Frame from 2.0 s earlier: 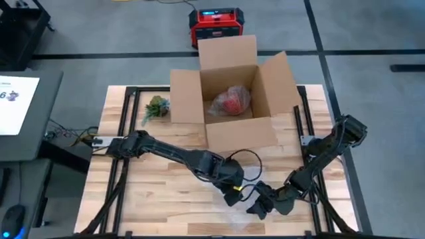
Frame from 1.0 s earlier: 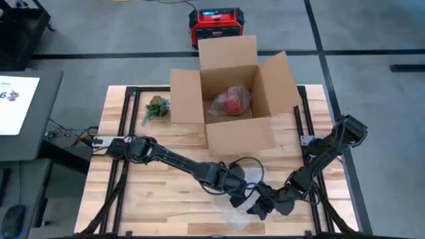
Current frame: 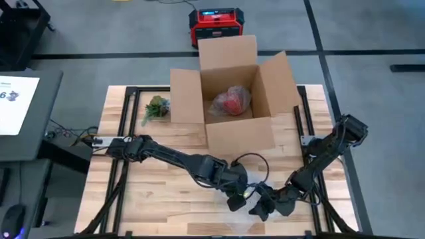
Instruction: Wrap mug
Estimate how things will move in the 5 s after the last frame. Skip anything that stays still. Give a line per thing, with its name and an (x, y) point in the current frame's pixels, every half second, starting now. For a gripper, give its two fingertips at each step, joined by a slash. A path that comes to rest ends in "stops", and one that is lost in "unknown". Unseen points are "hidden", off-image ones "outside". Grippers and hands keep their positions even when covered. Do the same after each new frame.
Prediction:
clear bubble wrap sheet: (242, 198) (242, 198) (243, 198) (243, 198) (244, 197) (243, 194) (243, 189) (245, 186) (245, 184) stops
left gripper: (241, 171)/(237, 172) (241, 173)/(236, 175) (241, 176)/(236, 178) (242, 179)/(235, 181) (237, 188)/(225, 186) (231, 195)/(217, 192) (231, 198)/(217, 195) (236, 195)/(224, 192) (235, 189)/(223, 183) (233, 192)/(220, 185) (230, 200)/(217, 193)
right gripper: (250, 214)/(248, 212) (247, 210)/(247, 208) (245, 207)/(245, 204) (243, 203)/(243, 200) (242, 204)/(242, 201) (241, 199)/(241, 196) (240, 191)/(240, 189) (240, 189)/(240, 186) (239, 188)/(239, 185) (238, 183)/(238, 181) (237, 177)/(237, 174)

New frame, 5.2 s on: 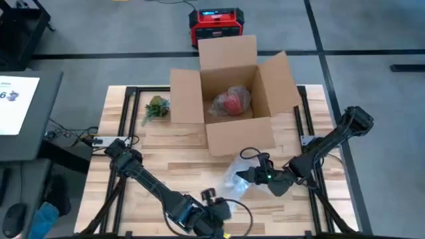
left gripper: (228, 203)/(215, 197) (233, 190)/(224, 185) (229, 185)/(222, 181) (228, 184)/(221, 181) (227, 183)/(222, 181) (226, 183)/(223, 181) (226, 183)/(224, 182) (226, 197)/(224, 195) (228, 197)/(225, 196) (230, 198)/(228, 197) (225, 194)/(223, 193)
right gripper: (236, 175)/(236, 172) (238, 176)/(238, 173) (243, 174)/(243, 172) (266, 202)/(263, 197) (274, 216)/(271, 210) (279, 206)/(270, 191) (273, 201)/(271, 181) (262, 190)/(260, 169) (252, 179)/(250, 161) stops

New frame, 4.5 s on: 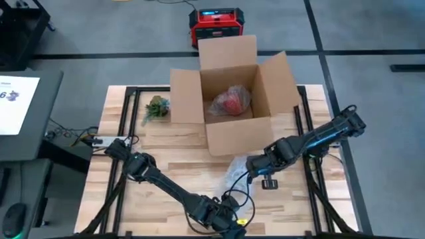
left gripper: (230, 198)/(228, 197) (225, 194)/(223, 193) (216, 190)/(214, 188) (213, 188)/(211, 186) (215, 187)/(212, 185) (215, 186)/(212, 185) (214, 186)/(212, 185) (214, 186)/(211, 185) (211, 185)/(208, 183) (204, 182)/(196, 178) (203, 184)/(198, 181)
right gripper: (250, 177)/(248, 160) (250, 177)/(248, 160) (249, 176)/(246, 161) (249, 172)/(247, 163) (260, 171)/(258, 163) (265, 181)/(263, 166) (248, 195)/(246, 175) (236, 184)/(238, 165) (234, 183)/(236, 165) (233, 183)/(234, 166) (227, 181)/(229, 164)

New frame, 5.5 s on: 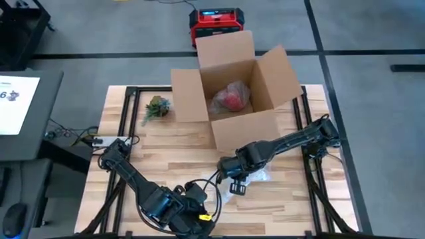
clear bubble wrap sheet: (240, 181) (248, 193) (248, 193) (247, 193) (248, 191) (249, 189) (249, 189) (249, 189) (248, 189) (244, 193) (243, 193)
left gripper: (201, 188)/(196, 185) (199, 189)/(193, 186) (199, 189)/(193, 186) (202, 184)/(197, 182) (209, 187)/(204, 185) (216, 193)/(212, 190) (214, 189)/(209, 186) (212, 187)/(204, 183) (214, 186)/(208, 182) (209, 195)/(205, 192) (208, 195)/(203, 192)
right gripper: (225, 177)/(227, 160) (220, 182)/(222, 165) (238, 187)/(239, 167) (239, 190)/(238, 169) (236, 189)/(235, 169) (232, 182)/(234, 164) (231, 176)/(235, 160) (230, 172)/(235, 158) (229, 171)/(235, 157) (230, 172)/(235, 159) (231, 178)/(237, 164)

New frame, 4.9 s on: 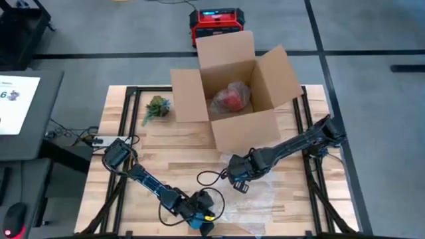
clear bubble wrap sheet: (243, 193) (242, 192) (241, 191) (240, 190) (240, 190) (241, 187) (245, 177) (247, 174) stops
left gripper: (209, 195)/(205, 193) (204, 194)/(198, 190) (199, 192)/(192, 188) (194, 190)/(187, 186) (193, 190)/(186, 186) (192, 188)/(186, 184) (196, 182)/(189, 178) (198, 178)/(192, 174) stops
right gripper: (230, 175)/(236, 161) (235, 192)/(239, 177) (239, 210)/(241, 194) (241, 223)/(242, 206) (233, 215)/(236, 203) (231, 201)/(236, 194) (241, 170)/(244, 166) (248, 154)/(251, 150) (259, 155)/(263, 150) (261, 161)/(265, 154) (263, 156)/(266, 151)

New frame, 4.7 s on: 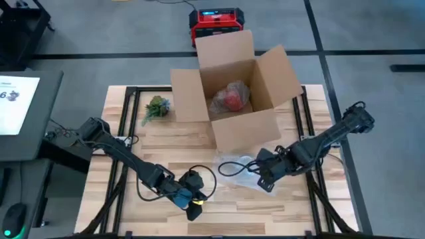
pale blue mug: (247, 165) (247, 165) (248, 164) (249, 164) (249, 166) (250, 167) (252, 173) (254, 180) (256, 187) stops
clear bubble wrap sheet: (246, 173) (248, 169) (250, 167) (250, 166) (250, 167) (251, 168) (254, 175) (256, 181) (259, 188) stops
right gripper: (258, 162)/(262, 156) (266, 151)/(269, 147) (265, 146)/(268, 142) (262, 148)/(265, 142) (249, 162)/(253, 152) (229, 169)/(234, 158) (230, 174)/(236, 163) (230, 180)/(237, 167) (231, 186)/(238, 172) (233, 181)/(238, 172) (234, 180)/(239, 172)

